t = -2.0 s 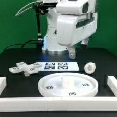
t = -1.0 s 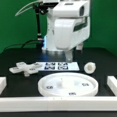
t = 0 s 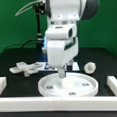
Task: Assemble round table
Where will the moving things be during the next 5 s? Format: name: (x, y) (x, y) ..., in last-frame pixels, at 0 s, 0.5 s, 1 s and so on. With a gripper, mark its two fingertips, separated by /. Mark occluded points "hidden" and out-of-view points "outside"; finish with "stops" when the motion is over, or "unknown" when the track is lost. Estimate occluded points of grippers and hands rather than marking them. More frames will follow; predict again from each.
white round tabletop: (68, 85) (68, 85) (68, 85) (69, 85) (72, 85) (76, 86) (79, 86) stops
gripper: (63, 77)/(69, 71) (63, 83)/(70, 76) (64, 85)/(69, 79) (65, 84)/(69, 80) (66, 84)/(70, 80) (73, 86)/(76, 81) (76, 86)/(79, 81) (73, 86)/(78, 79) (71, 69)/(81, 64) (76, 66)/(86, 62) (72, 65)/(89, 62)

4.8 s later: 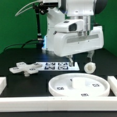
gripper: (74, 66)/(87, 63) (74, 65)/(91, 63) (75, 64)/(93, 63) (80, 67)/(96, 68) (79, 67)/(95, 68) (79, 66)/(95, 67) (80, 64)/(96, 66) (80, 67)/(96, 68) (81, 69)/(97, 70) (83, 70)/(96, 71) (84, 70)/(94, 71)

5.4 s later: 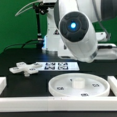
white cylindrical table leg: (89, 57) (92, 55) (94, 52) (95, 52) (94, 54) (88, 55) (82, 57) (80, 60) (79, 63) (80, 65) (80, 66)
gripper: (85, 59)/(95, 59) (87, 59)/(98, 59) (89, 50)/(101, 49) (87, 51)/(100, 49) (87, 51)/(100, 49) (80, 51)/(93, 50) (77, 52)/(91, 51) (71, 55)/(84, 54) (76, 60)/(88, 58) (76, 60)/(88, 59) (74, 61)/(86, 60)

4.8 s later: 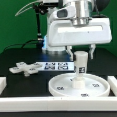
white round tabletop: (79, 86) (79, 86) (79, 85) (76, 87) stops
white cylindrical table leg: (81, 65) (79, 66) (80, 69) (76, 70) (76, 70) (76, 70) (76, 70) (76, 70) (76, 70) (76, 70) (75, 70)
gripper: (75, 61)/(87, 59) (73, 62)/(86, 61) (74, 64)/(86, 63) (70, 65)/(82, 64) (66, 60)/(86, 59) (67, 55)/(87, 54) (67, 58)/(87, 56) (66, 61)/(86, 58) (69, 62)/(88, 59) (63, 66)/(83, 64) (68, 66)/(80, 64)

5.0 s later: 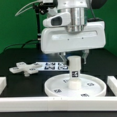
white round tabletop: (76, 87) (77, 87) (82, 88) (82, 87) (81, 87) (79, 87) stops
white cylindrical table leg: (75, 70) (75, 70) (80, 71) (82, 70) (83, 70) (80, 70) (80, 70) (80, 70) (80, 70) (80, 70) (81, 70)
gripper: (68, 66)/(80, 64) (69, 65)/(81, 64) (74, 65)/(86, 65) (79, 64)/(87, 66) (81, 64)/(86, 67) (81, 64)/(78, 67) (83, 64)/(76, 68) (81, 64)/(80, 68) (77, 63)/(89, 66) (75, 64)/(92, 64) (76, 64)/(96, 63)

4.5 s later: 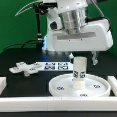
white cylindrical table leg: (80, 70) (81, 70) (82, 70) (82, 70) (82, 70) (82, 70) (82, 70) (82, 71) (82, 70) stops
gripper: (75, 64)/(92, 64) (76, 64)/(96, 63) (76, 66)/(95, 62) (77, 67)/(89, 62) (79, 67)/(86, 62) (86, 70)/(82, 65) (87, 71)/(80, 66) (85, 70)/(81, 67) (82, 70)/(82, 66) (79, 69)/(84, 66) (77, 68)/(87, 67)

